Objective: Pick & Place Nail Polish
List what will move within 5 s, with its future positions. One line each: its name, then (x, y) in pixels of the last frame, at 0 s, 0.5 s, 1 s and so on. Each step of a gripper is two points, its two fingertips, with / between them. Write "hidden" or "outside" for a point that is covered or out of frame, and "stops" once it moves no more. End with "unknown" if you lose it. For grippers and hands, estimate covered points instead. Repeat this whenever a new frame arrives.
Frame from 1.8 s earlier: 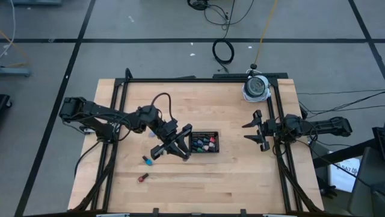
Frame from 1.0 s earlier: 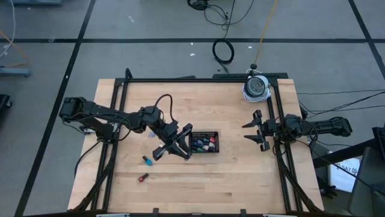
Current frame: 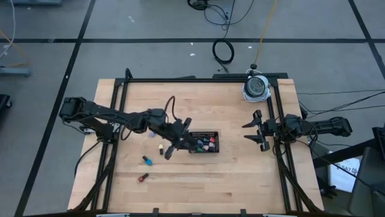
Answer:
mauve nail polish bottle: (195, 148) hidden hidden hidden hidden hidden (203, 141) stops
robot's left gripper: (199, 146)/(198, 148) (201, 136)/(201, 137) (204, 134)/(204, 136) (205, 137)/(205, 138) (205, 133)/(205, 139) (184, 118)/(188, 126) (158, 126)/(163, 133) (152, 127)/(158, 133) (150, 129)/(156, 134) (153, 129)/(158, 135) (155, 132)/(156, 134)

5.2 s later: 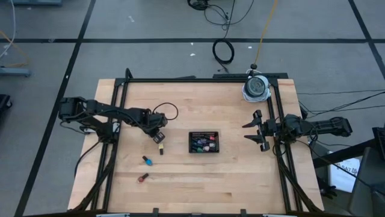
lavender nail polish bottle: hidden hidden hidden hidden (192, 136) (187, 144) (187, 145) (186, 147) (187, 148) hidden hidden
robot's left gripper: (156, 132)/(156, 133) (163, 130)/(164, 131) (186, 121)/(187, 123) (197, 128)/(197, 130) (196, 132)/(195, 134) (191, 144)/(190, 145) (192, 144)/(190, 145) (191, 146)/(190, 147) (193, 146)/(192, 147) (201, 139)/(201, 140) (202, 137)/(201, 139)

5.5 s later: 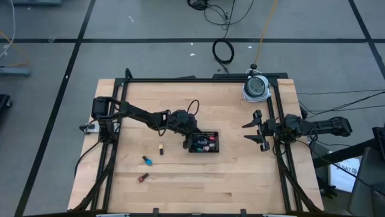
robot's left gripper: (202, 133)/(202, 138) (182, 126)/(184, 131) (148, 148)/(153, 151) (143, 149)/(143, 154) (143, 153)/(143, 157) (146, 156)/(145, 159) (147, 157)/(148, 160) (146, 158)/(149, 160) (156, 158)/(159, 160) (157, 164)/(159, 168) (164, 160)/(166, 163)

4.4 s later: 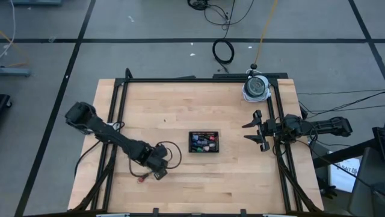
robot's left gripper: (159, 162)/(161, 165) (158, 160)/(160, 163) (173, 158)/(175, 162) (176, 150)/(180, 153) (163, 149)/(170, 152) (161, 149)/(168, 153) (148, 150)/(154, 152) (145, 159)/(151, 160) (146, 159)/(152, 159) (145, 159)/(151, 159) (149, 159)/(155, 160)

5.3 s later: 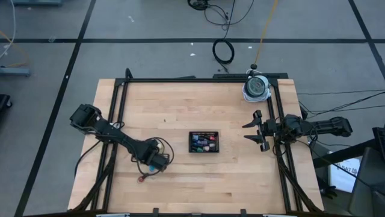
turquoise nail polish bottle: (152, 165) (152, 166) hidden hidden hidden hidden (198, 158) (201, 151) (200, 143) (196, 143) (194, 142)
robot's left gripper: (152, 161)/(158, 161) (151, 164)/(157, 165) (156, 161)/(157, 161) (171, 144)/(172, 144) (196, 134)/(196, 135) (199, 156)/(199, 158) (199, 159)/(198, 161) (209, 147)/(209, 148) (201, 136)/(201, 137) (198, 135)/(199, 138) (195, 135)/(198, 140)

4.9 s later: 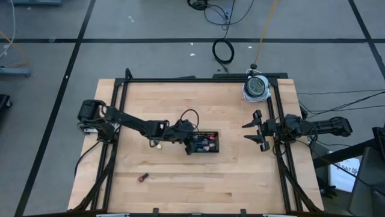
red nail polish bottle: (143, 178) (143, 178) hidden hidden hidden hidden hidden hidden (184, 172) (173, 188) (169, 195)
robot's left gripper: (197, 134)/(200, 139) (168, 161)/(171, 166) (147, 173)/(151, 177) (144, 175)/(147, 179) (144, 175)/(147, 179) (154, 168)/(155, 169) (175, 150)/(176, 151) (189, 169)/(189, 170) (187, 170)/(186, 172) (178, 185)/(177, 187) (172, 197)/(171, 199)

